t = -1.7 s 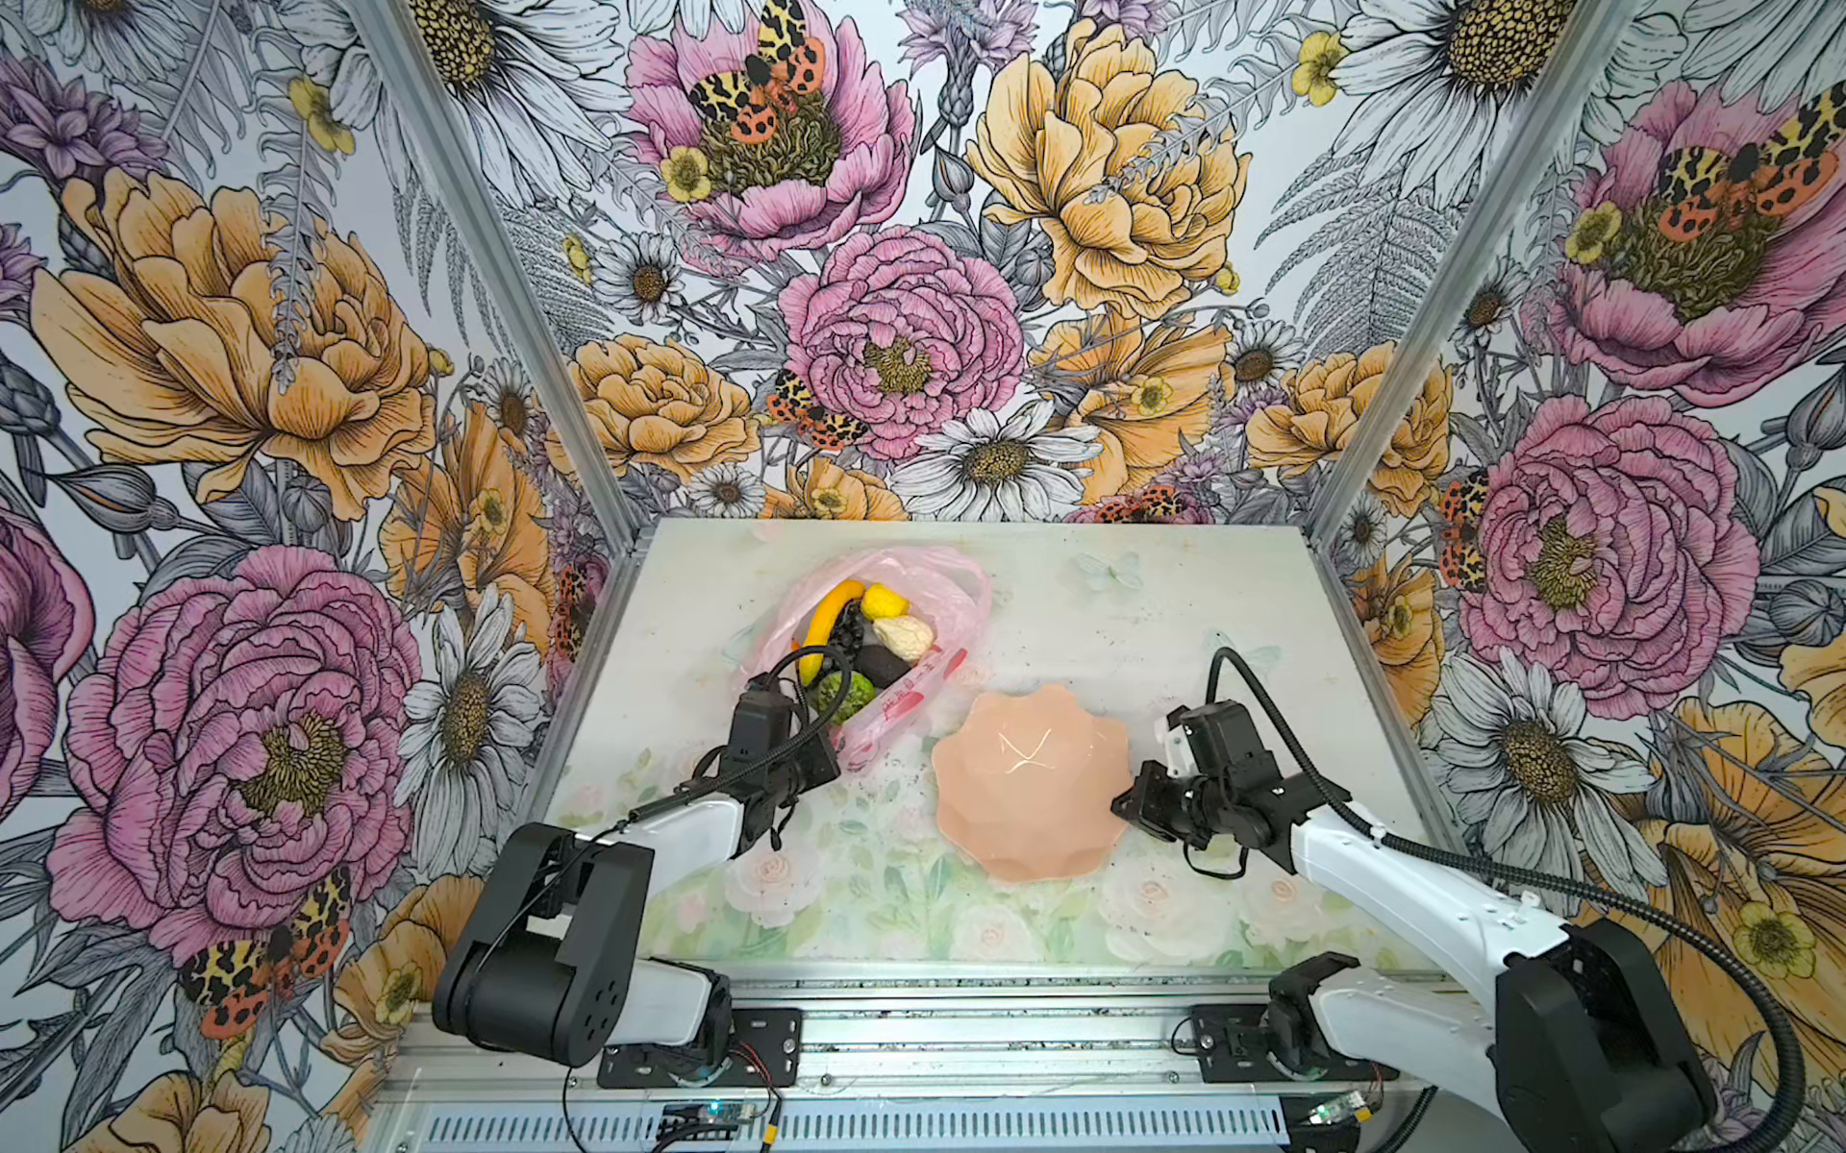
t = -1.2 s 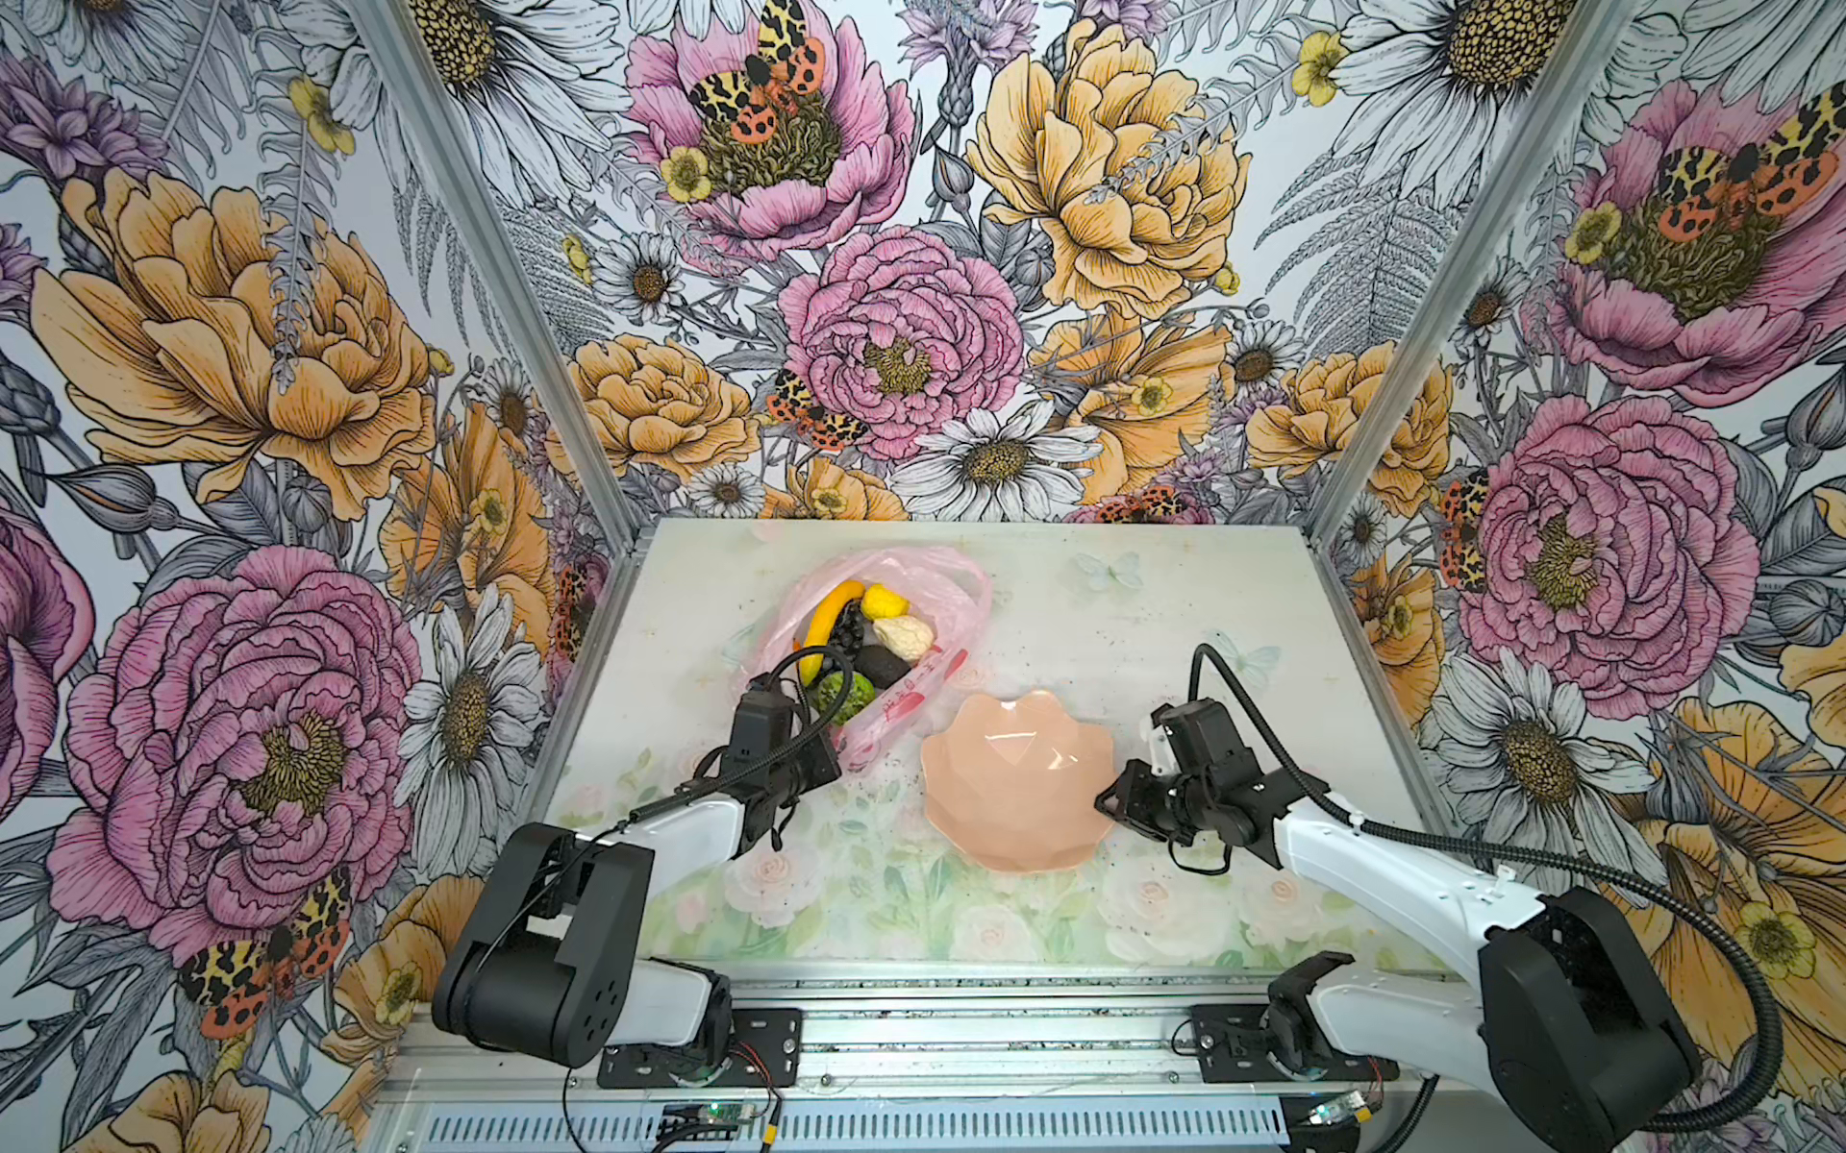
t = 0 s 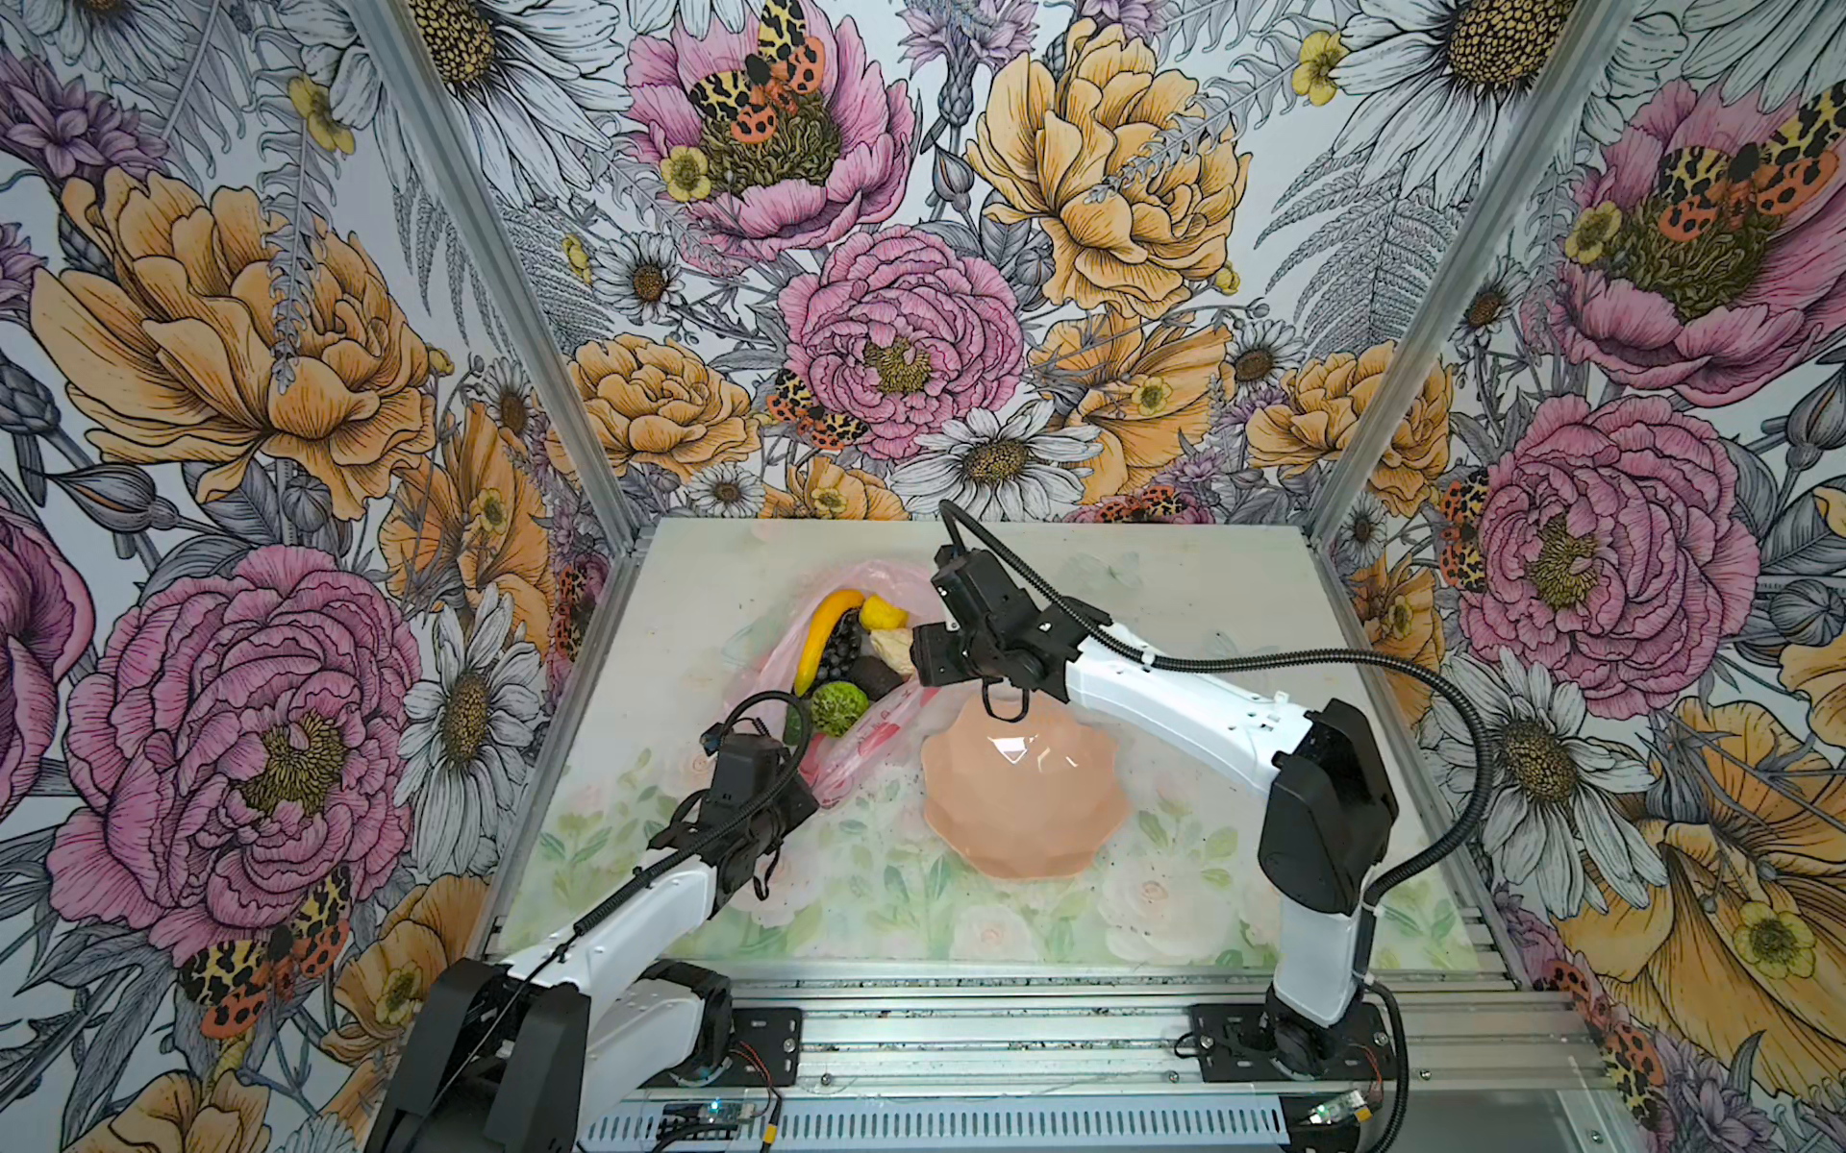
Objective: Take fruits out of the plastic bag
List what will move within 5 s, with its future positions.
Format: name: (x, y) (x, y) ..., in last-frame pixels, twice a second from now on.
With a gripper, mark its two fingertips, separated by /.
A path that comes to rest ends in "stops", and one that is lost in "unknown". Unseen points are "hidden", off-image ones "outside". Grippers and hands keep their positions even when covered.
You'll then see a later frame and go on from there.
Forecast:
pale pear: (897, 651) hidden hidden hidden hidden hidden hidden hidden hidden (914, 637) (951, 681)
robot's right gripper: (913, 655)/(956, 648) (856, 667)/(894, 652) (855, 657)/(891, 633) (859, 658)/(889, 631) (883, 643)/(888, 638) (890, 621)/(891, 620) (896, 665)/(915, 649) (897, 679)/(934, 652) (906, 710)/(936, 690) (899, 688)/(931, 669) (942, 710)/(976, 688)

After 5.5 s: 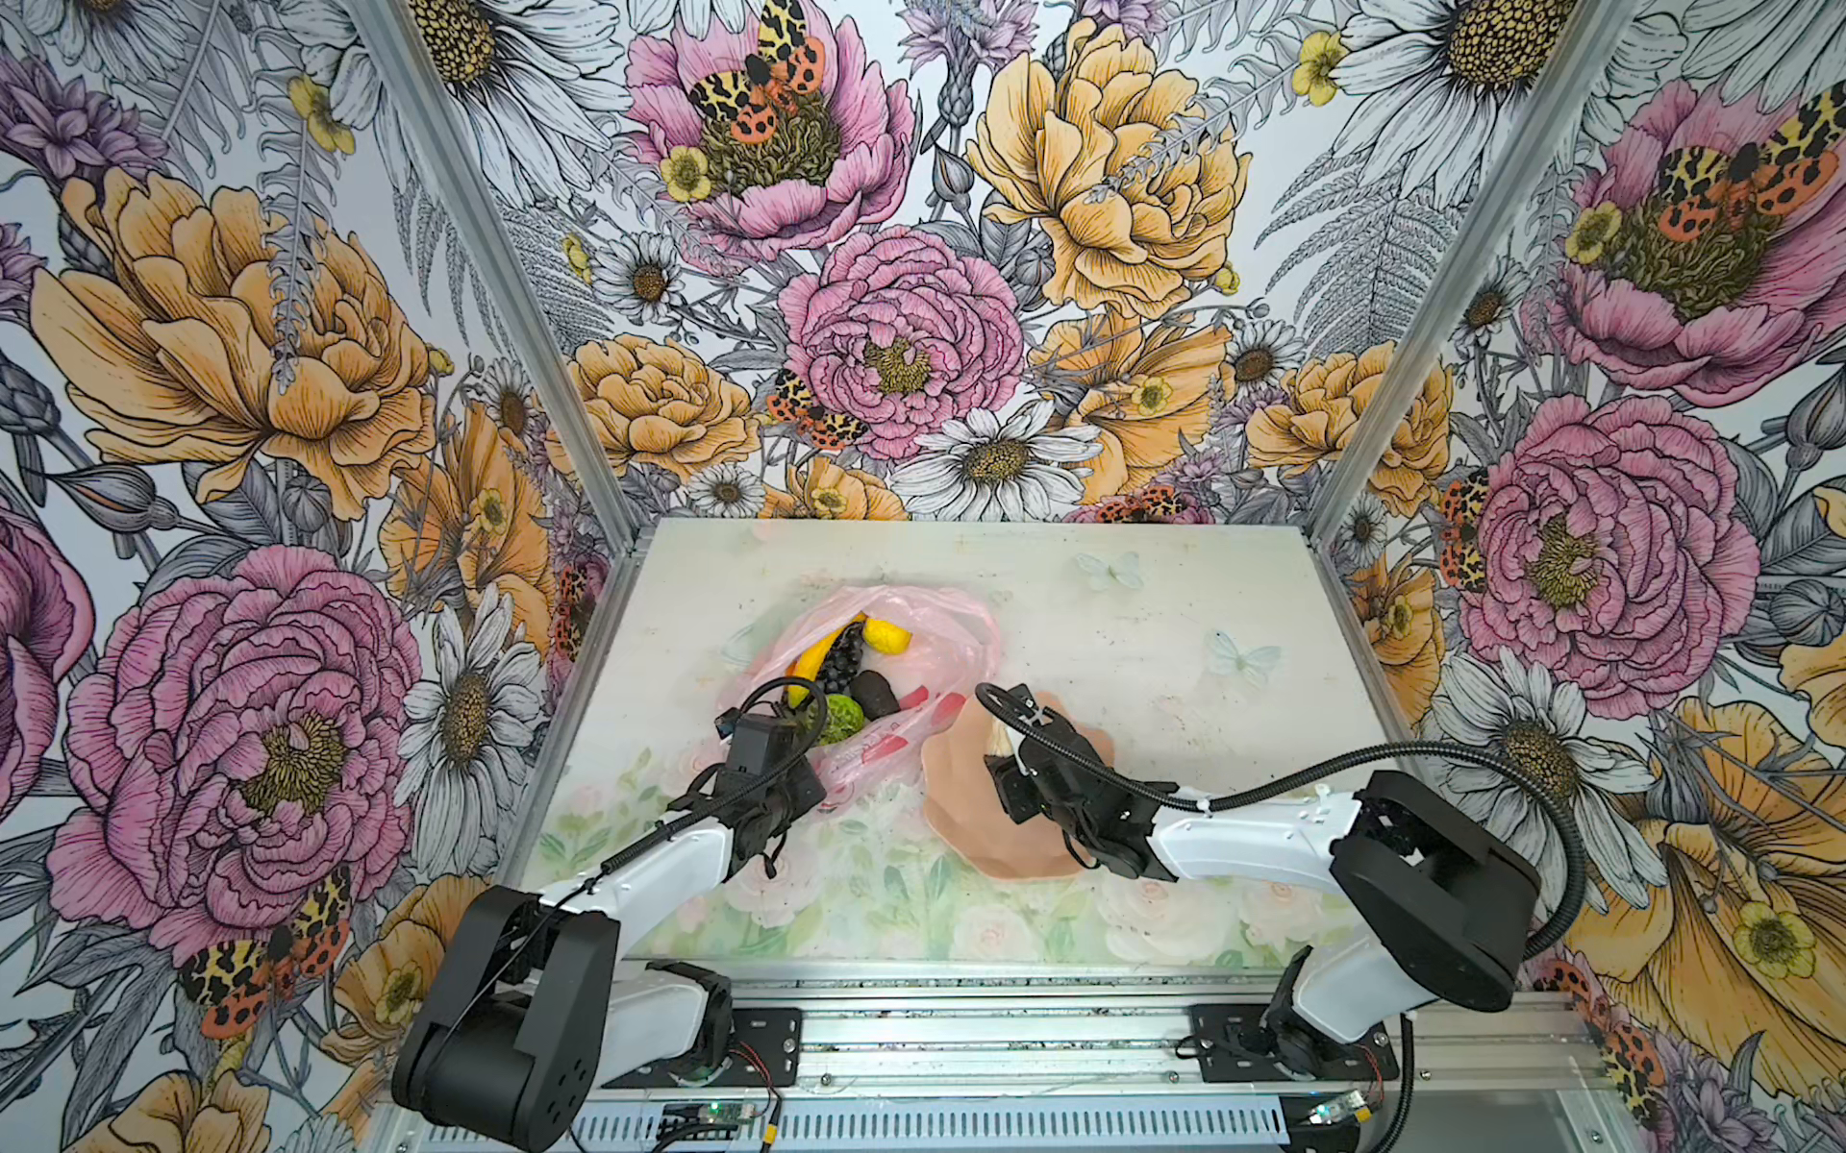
robot's right gripper: (990, 760)/(1025, 742) (976, 750)/(1011, 734) (975, 753)/(1015, 735) (969, 744)/(1022, 723) (944, 704)/(997, 683) (838, 721)/(885, 704) (816, 736)/(861, 723) (817, 731)/(861, 719) (798, 705)/(846, 689) stops

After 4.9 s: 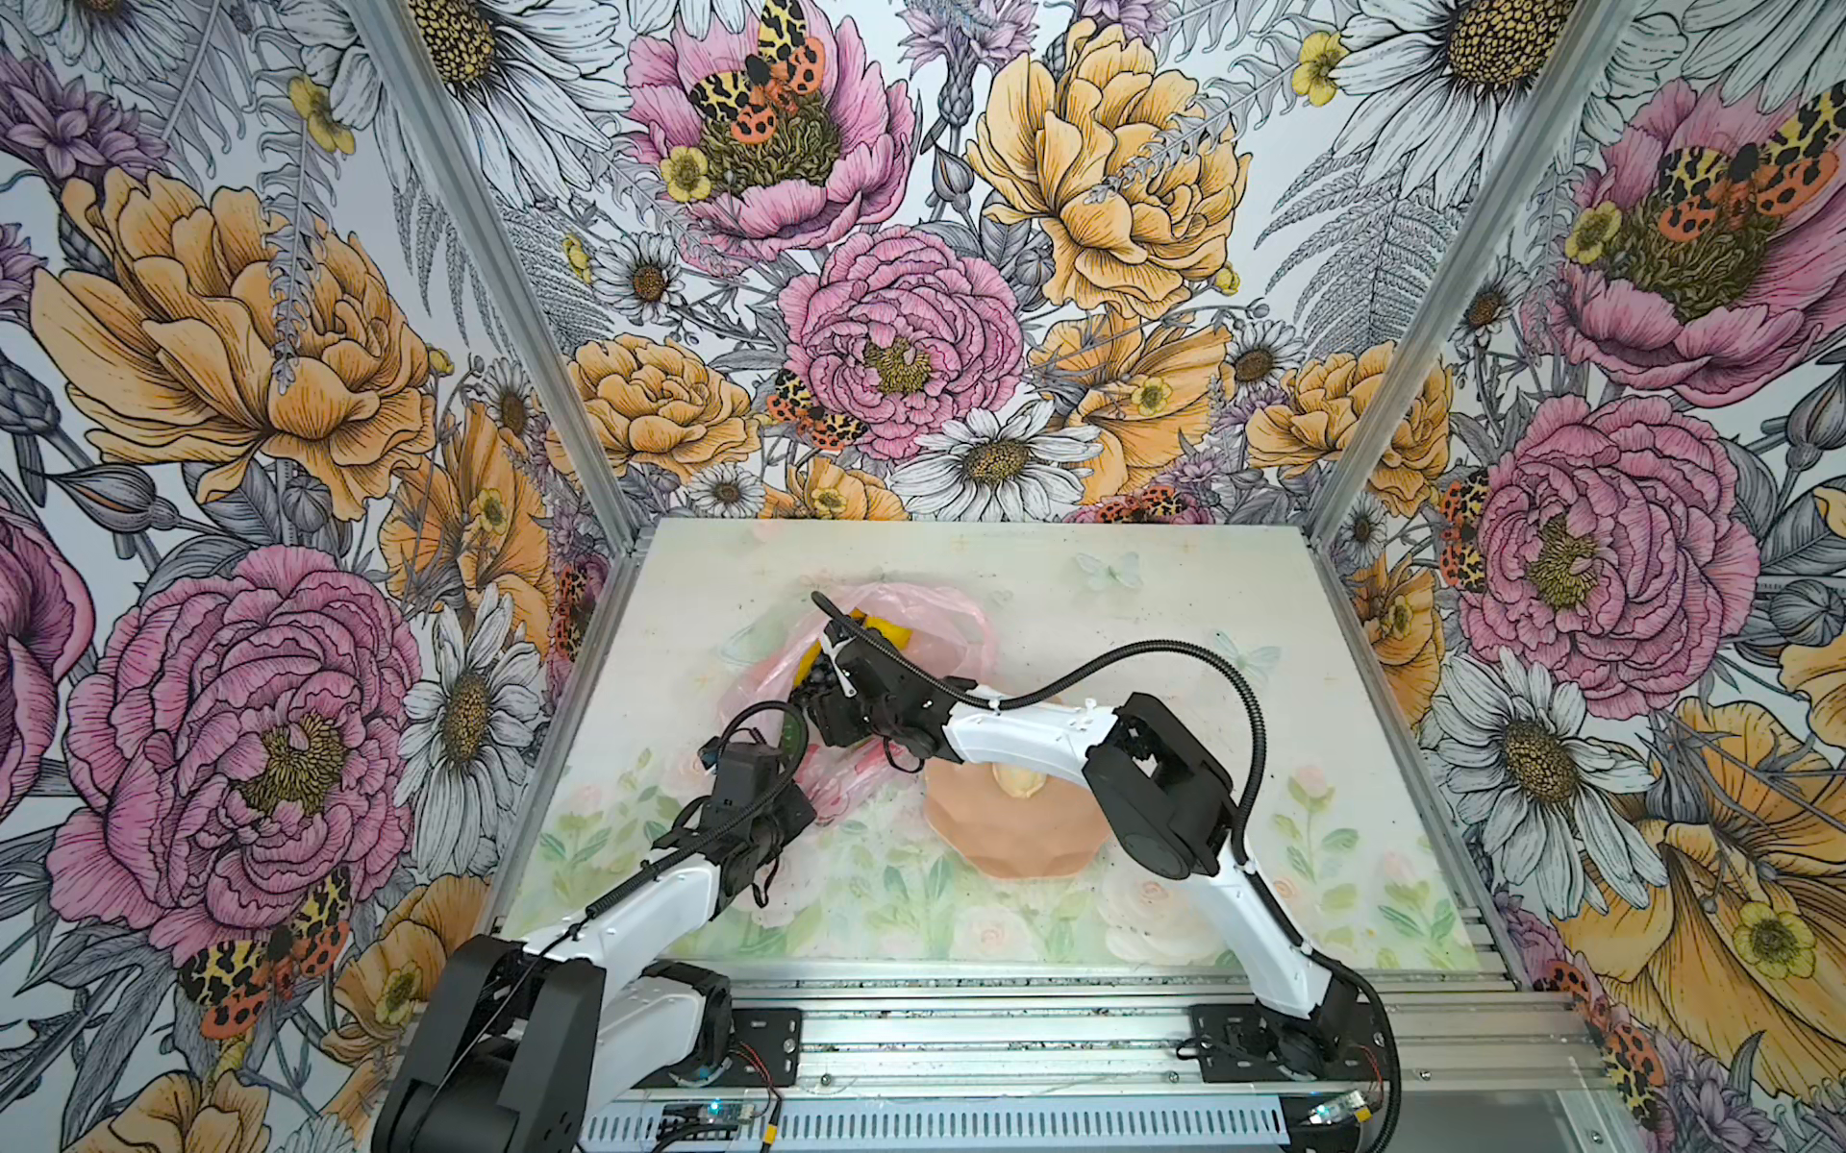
bumpy green fruit: (828, 698) hidden hidden hidden hidden hidden (1041, 813) stops
robot's right gripper: (810, 712)/(849, 695) (864, 692)/(908, 667) (961, 754)/(1004, 726) (1003, 790)/(1045, 763) (1009, 799)/(1051, 774) (1006, 801)/(1057, 771) (982, 757)/(1040, 734) (885, 705)/(933, 684) (865, 682)/(908, 665) (855, 694)/(891, 680) (853, 694)/(882, 682)

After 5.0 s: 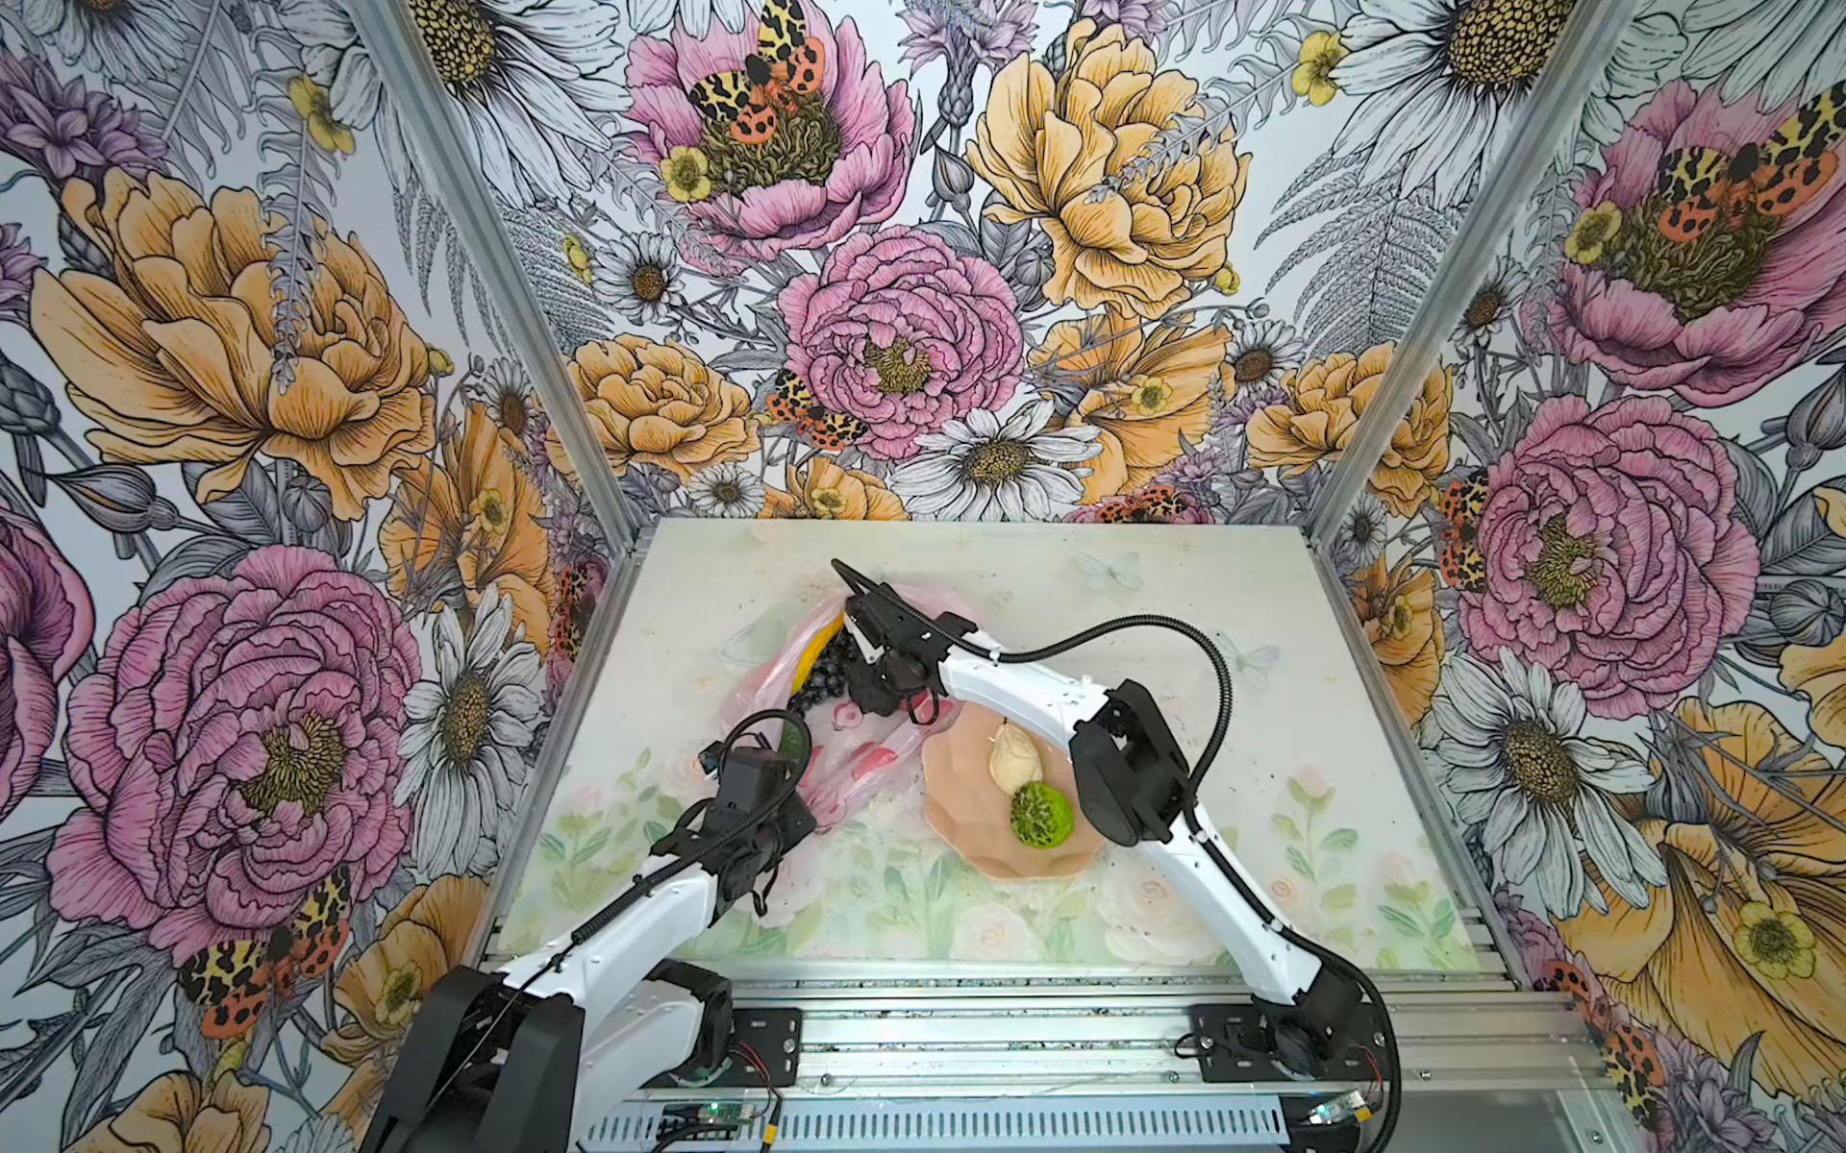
dark avocado: (871, 686) (862, 680) hidden hidden hidden hidden (1056, 767) (1053, 771) (1053, 784) stops
robot's left gripper: (791, 815)/(791, 815) (794, 816)/(794, 816) (795, 816)/(795, 816) (796, 816)/(796, 816) (797, 816)/(797, 816) (797, 816)/(797, 816) (797, 816)/(797, 816) (797, 816)/(797, 816) (799, 815)/(799, 814) (765, 813)/(805, 785) (717, 787)/(774, 747)
robot's right gripper: (853, 694)/(882, 682) (841, 689)/(871, 674) (866, 708)/(896, 687) (959, 778)/(990, 756) (1054, 751)/(1089, 737) (1059, 754)/(1093, 741) (1045, 764)/(1079, 751) (1038, 766)/(1077, 750) (1036, 754)/(1078, 738) (925, 711)/(968, 692) (860, 747)/(901, 727)

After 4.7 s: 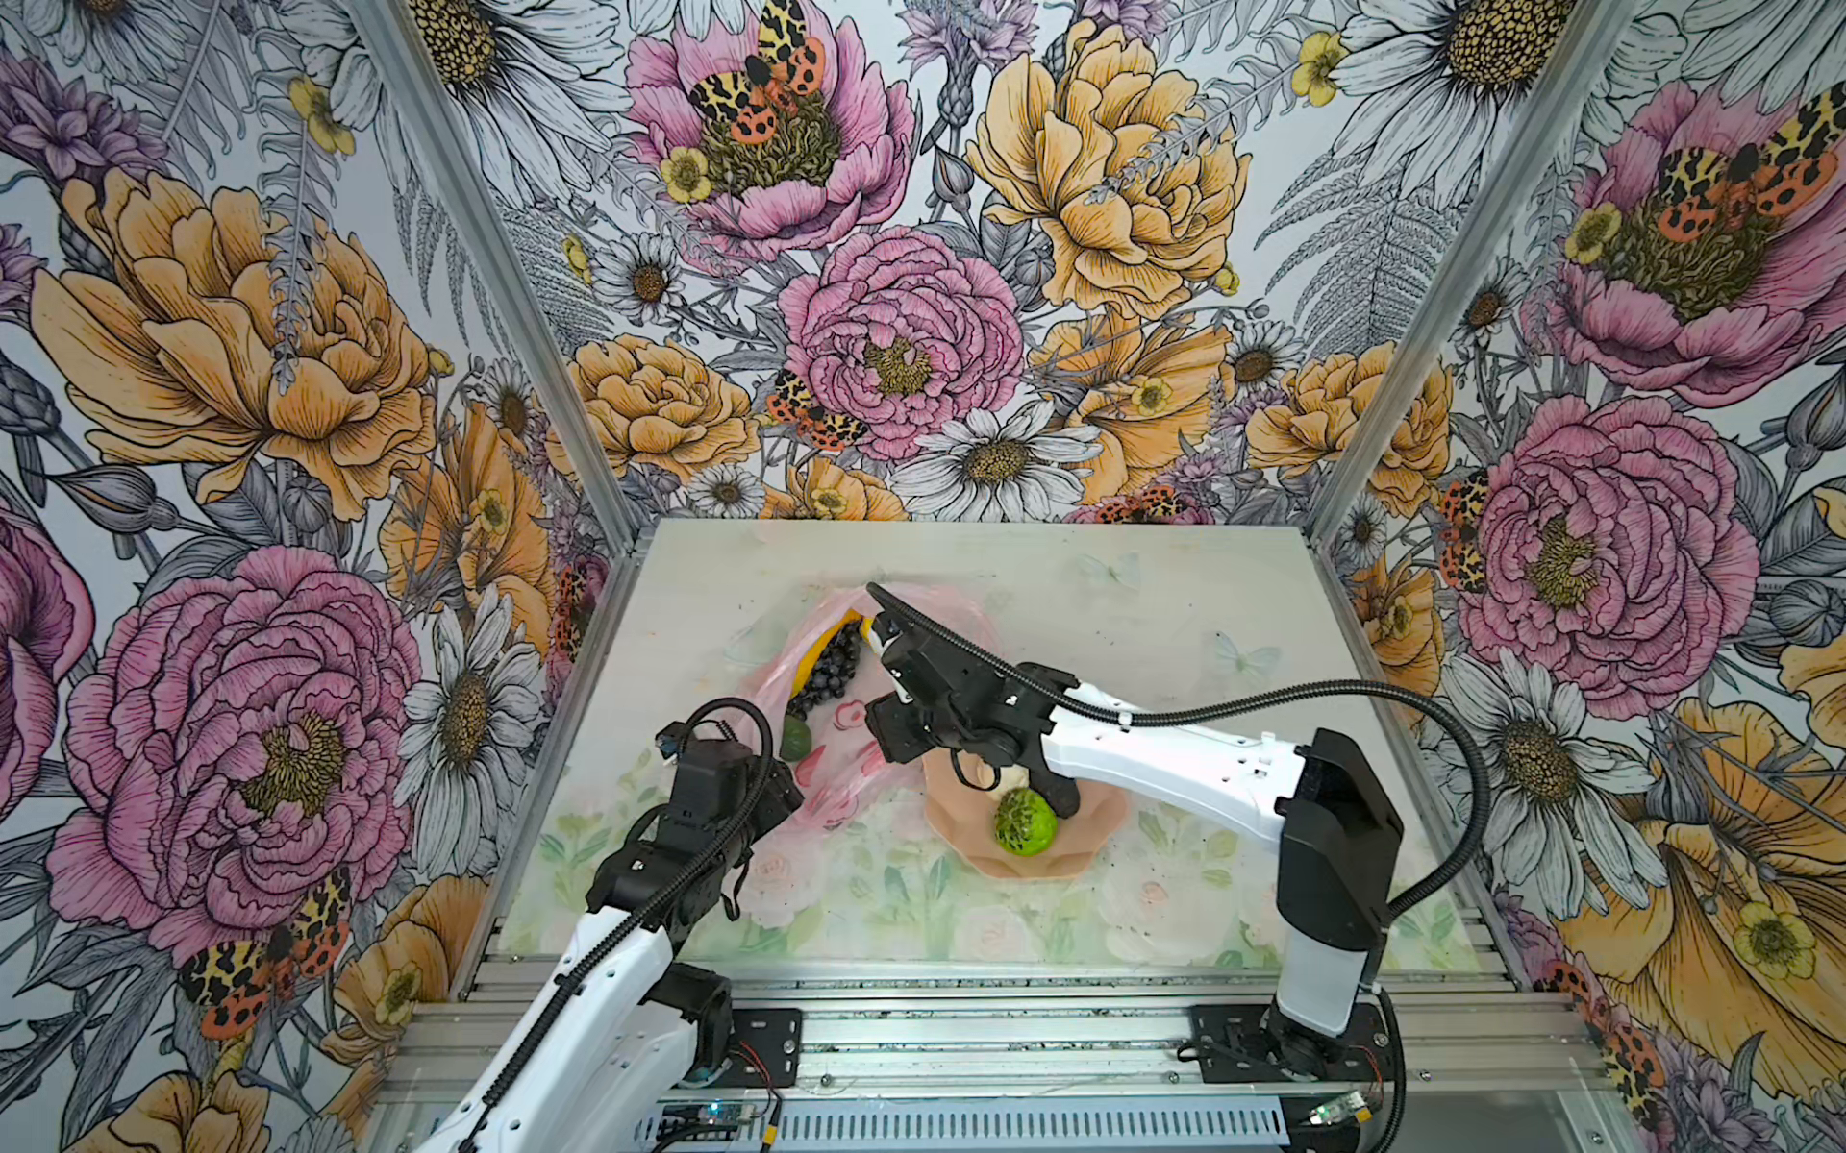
yellow banana: (819, 649) (816, 649) (808, 662) (803, 674) stops
robot's left gripper: (736, 808)/(786, 771) (718, 753)/(782, 714) (736, 736)/(767, 714) (721, 752)/(729, 744) (726, 749)/(731, 743) stops
robot's right gripper: (872, 719)/(913, 698) (848, 741)/(888, 723) (820, 735)/(862, 724) (769, 725)/(812, 720) (749, 735)/(792, 730) (745, 748)/(783, 741) (757, 749)/(788, 742) (775, 738)/(806, 729) (838, 722)/(871, 711) (936, 769)/(970, 758) (953, 784)/(987, 774)

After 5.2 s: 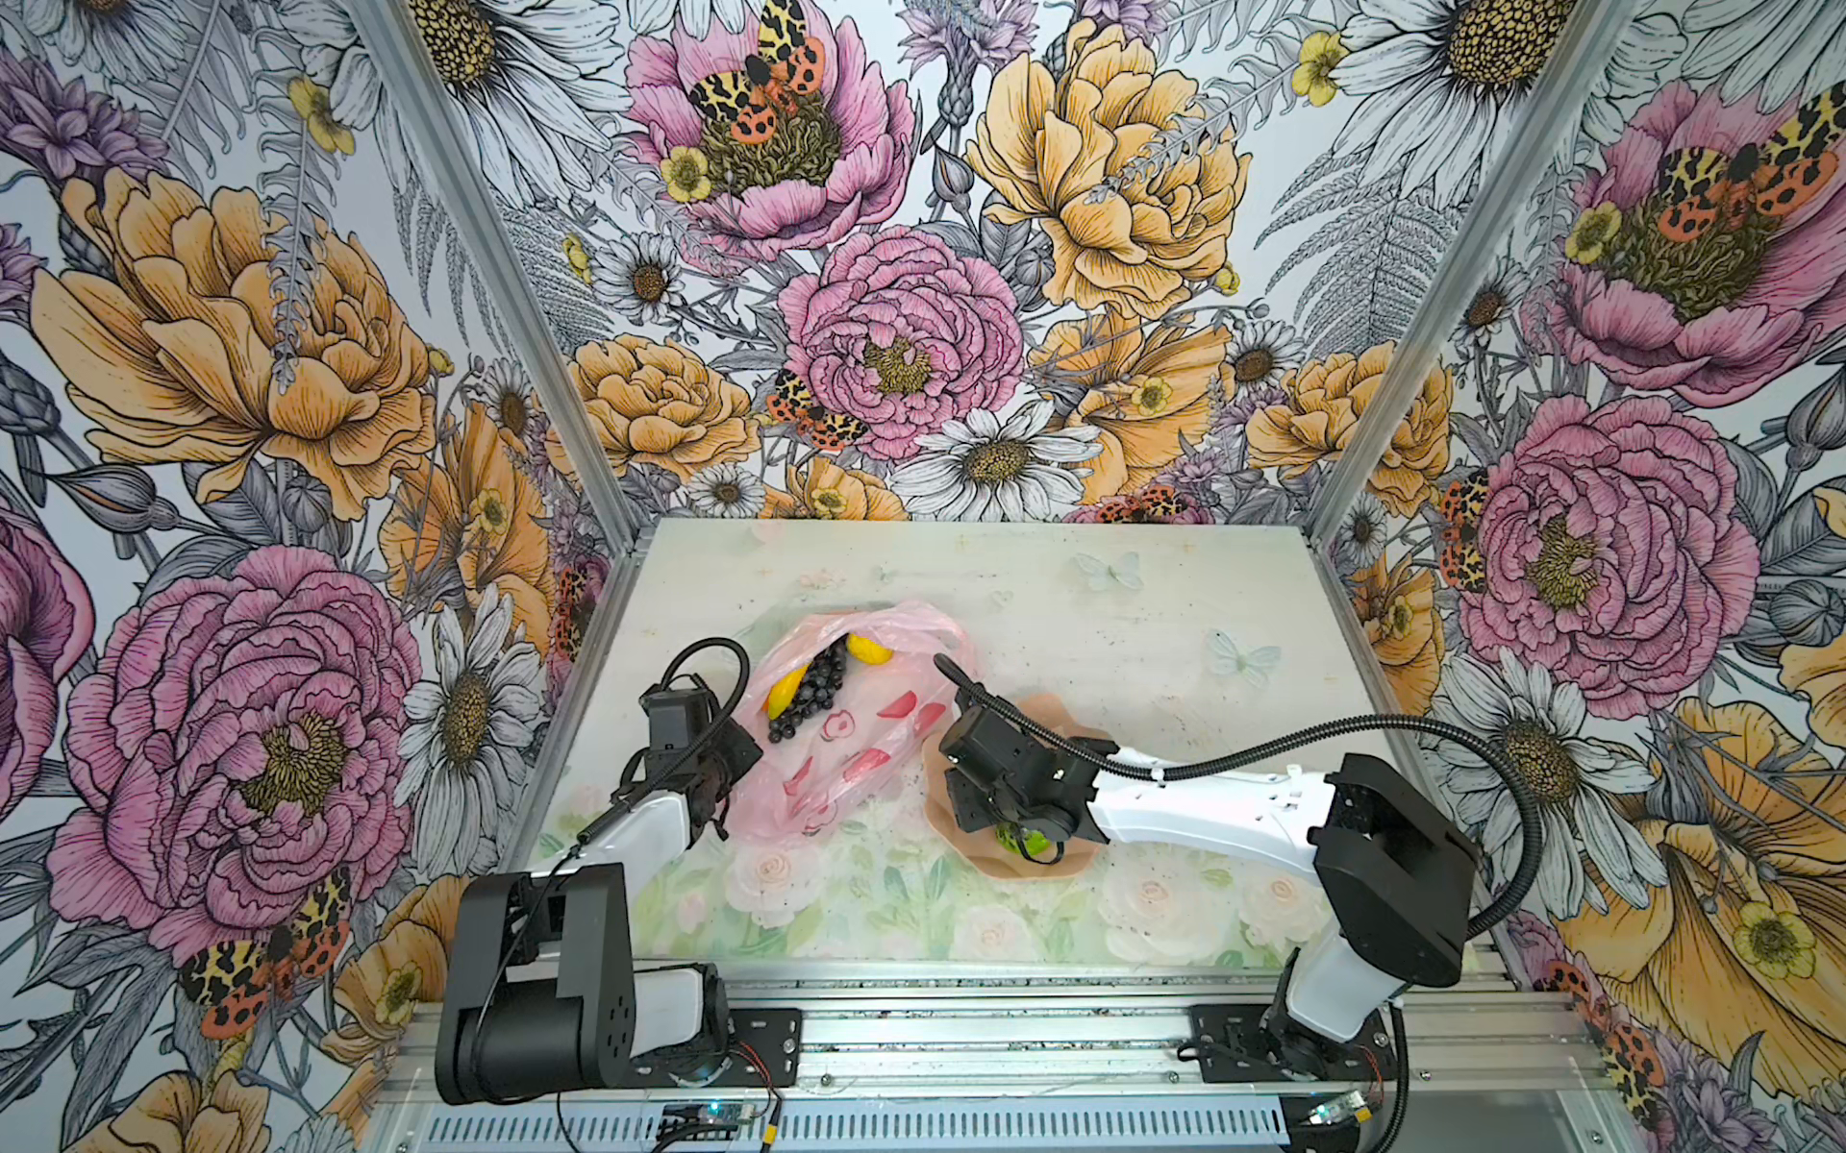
pink plastic bag: (842, 715) (842, 716) (842, 718) (836, 730) (831, 743) (825, 755) (825, 755) (825, 752) (828, 738) (830, 724) (829, 711)
yellow banana: (796, 680) (796, 682) (796, 683) (790, 696) (785, 708) (779, 721) (779, 721) (780, 717) (785, 699) (791, 682) (800, 661)
dark grape bunch: (811, 692) (811, 693) (811, 695) (807, 708) (803, 722) (799, 735) (799, 735) (799, 733) (802, 722) (804, 711) (805, 699)
robot's left gripper: (737, 746)/(741, 743) (738, 746)/(741, 743) (736, 751)/(736, 751) (727, 772)/(727, 772) (736, 791)/(737, 791) (735, 797)/(735, 796) (735, 799)/(735, 799) (736, 801)/(736, 800) (738, 801)/(738, 801) (746, 766)/(746, 765) (755, 715)/(755, 715)
robot's right gripper: (952, 790)/(987, 778) (949, 794)/(992, 779) (945, 787)/(995, 770) (867, 703)/(918, 692) (828, 694)/(880, 689) (824, 659)/(879, 661) (813, 653)/(868, 657) (822, 656)/(865, 660) (831, 663)/(870, 666) (827, 666)/(867, 670) (826, 685)/(866, 687)

